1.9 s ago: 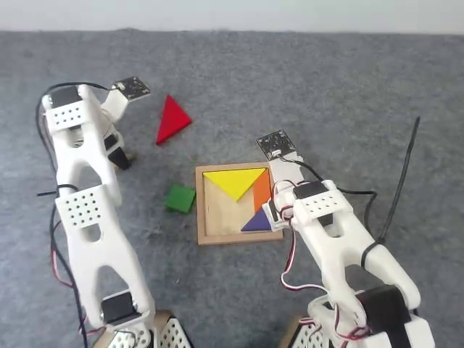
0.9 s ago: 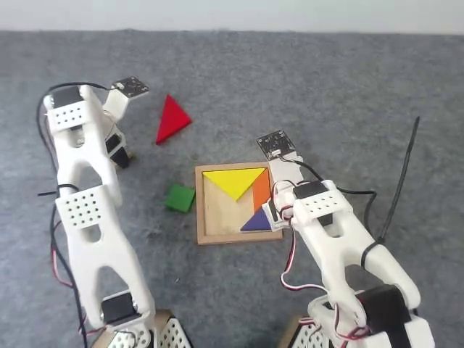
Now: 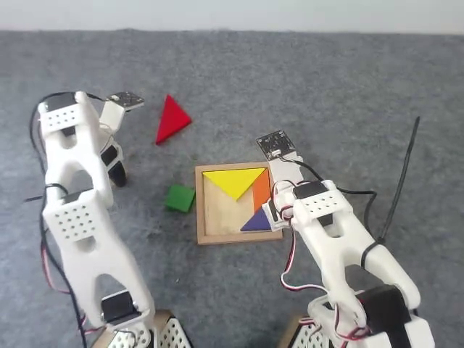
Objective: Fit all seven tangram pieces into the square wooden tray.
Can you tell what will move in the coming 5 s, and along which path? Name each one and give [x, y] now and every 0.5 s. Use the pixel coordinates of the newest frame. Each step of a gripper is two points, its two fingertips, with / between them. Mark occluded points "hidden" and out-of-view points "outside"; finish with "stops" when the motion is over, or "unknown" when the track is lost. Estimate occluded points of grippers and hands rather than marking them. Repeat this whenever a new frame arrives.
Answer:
small brown triangle: [118, 176] [122, 188] [174, 208] [225, 228] [225, 228] [225, 228] [225, 228] [225, 229] [221, 229] [217, 231] [214, 232]
left gripper: [121, 184]/[114, 169] [130, 191]/[117, 180] [178, 211]/[172, 198] [226, 231]/[226, 217] [219, 225]/[218, 210] [191, 225]/[185, 213] [140, 232]/[127, 227] [127, 233]/[113, 231] stops
right gripper: [281, 223]/[291, 219] [281, 223]/[291, 219] [304, 218]/[315, 216] [327, 213]/[339, 213] [327, 214]/[339, 214] [302, 220]/[313, 218] [246, 235]/[255, 228] [235, 237]/[243, 229] [231, 239]/[238, 231] [229, 239]/[235, 231] [227, 240]/[233, 231]

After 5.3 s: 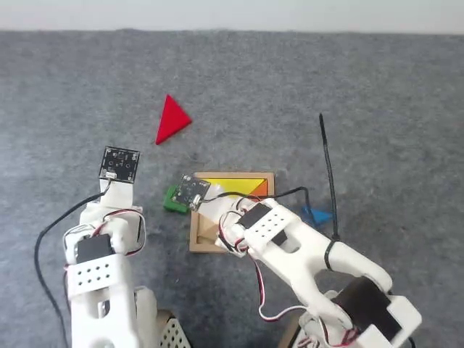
right gripper: [226, 241]/[231, 231] [222, 234]/[226, 225] [220, 236]/[224, 226] [218, 239]/[221, 228] [251, 230]/[258, 221] [302, 223]/[313, 210] [308, 228]/[319, 209] [313, 226]/[319, 208] [316, 223]/[320, 207] [317, 221]/[321, 205] [311, 215]/[317, 202]

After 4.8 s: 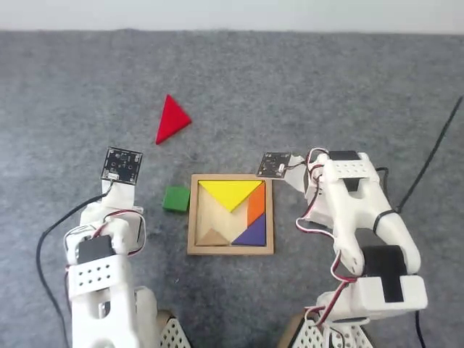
small blue triangle: hidden hidden [280, 204] [266, 206] [265, 206] [264, 205] [262, 207] [261, 206] [259, 206] [253, 210] hidden
right gripper: [318, 219]/[321, 204] [302, 210]/[311, 199] [273, 204]/[286, 196] [259, 204]/[272, 197] [258, 204]/[271, 197] [256, 204]/[271, 196] [248, 205]/[267, 195] [273, 191]/[292, 182] [271, 199]/[285, 191] [255, 208]/[266, 200] [241, 220]/[249, 211]

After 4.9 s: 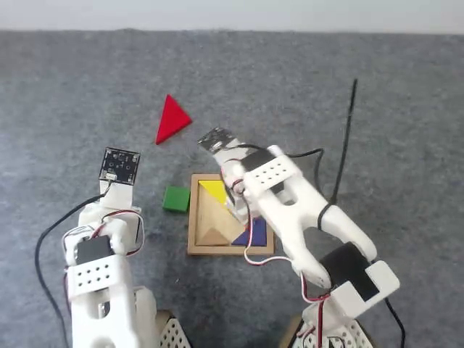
right gripper: [242, 220]/[251, 211] [234, 221]/[242, 212] [226, 223]/[233, 214] [218, 224]/[225, 215] [221, 230]/[228, 221] [219, 232]/[226, 223] [215, 238]/[222, 229] [218, 234]/[225, 225] [221, 231]/[228, 222] [217, 226]/[224, 217] [211, 224]/[218, 216]

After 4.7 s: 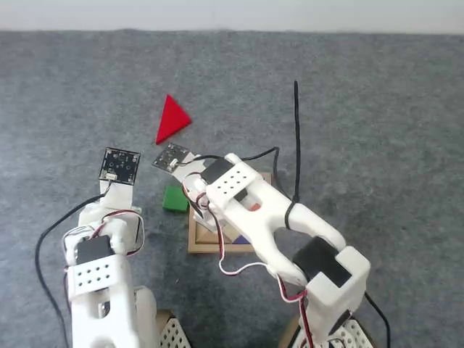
left gripper: [126, 234]/[112, 231] [126, 234]/[112, 231] [126, 234]/[112, 231] [126, 234]/[112, 231] [126, 234]/[112, 231] [126, 234]/[112, 231] [110, 236]/[96, 237] stops
right gripper: [215, 224]/[222, 215] [208, 225]/[216, 216] [202, 225]/[210, 217] [209, 218]/[216, 210] [202, 223]/[209, 214] [192, 233]/[199, 224] [191, 231]/[198, 223] [200, 220]/[208, 212] [200, 219]/[208, 210] [193, 217]/[206, 206] [189, 216]/[208, 202]

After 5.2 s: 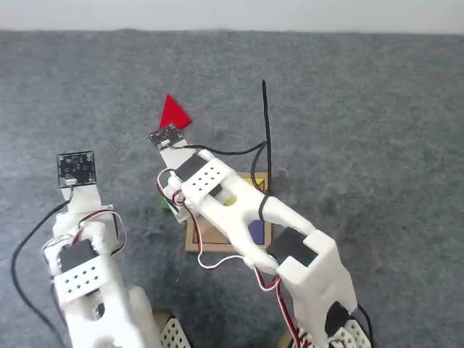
right gripper: [188, 217]/[210, 202] [193, 220]/[216, 202] [194, 220]/[217, 202] [191, 220]/[216, 200] [188, 218]/[215, 197] [193, 217]/[218, 194] [198, 219]/[218, 194] [196, 221]/[215, 195] [198, 225]/[212, 196] [201, 225]/[211, 197] [202, 222]/[211, 197]

